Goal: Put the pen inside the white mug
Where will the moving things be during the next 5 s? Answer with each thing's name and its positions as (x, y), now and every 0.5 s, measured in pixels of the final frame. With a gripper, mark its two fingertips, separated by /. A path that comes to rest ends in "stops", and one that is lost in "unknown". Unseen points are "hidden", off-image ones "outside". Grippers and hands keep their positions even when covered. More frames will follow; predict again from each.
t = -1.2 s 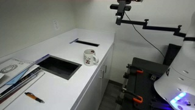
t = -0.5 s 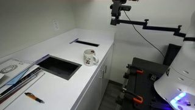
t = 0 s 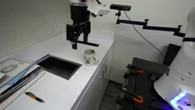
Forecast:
orange and black pen: (35, 97) (35, 97) (35, 97) (35, 97) (35, 97) (39, 91) (51, 73) (67, 58) (75, 47) (83, 42) (88, 45)
black two-finger gripper: (75, 49)/(85, 44) (42, 74)/(60, 62) (23, 97)/(44, 81) (25, 103)/(42, 87) (31, 101)/(40, 91) (37, 92)/(41, 88) (50, 74)/(52, 72) (66, 58)/(68, 57) (74, 47)/(76, 46) (82, 41)/(84, 40) (87, 43)/(89, 42)

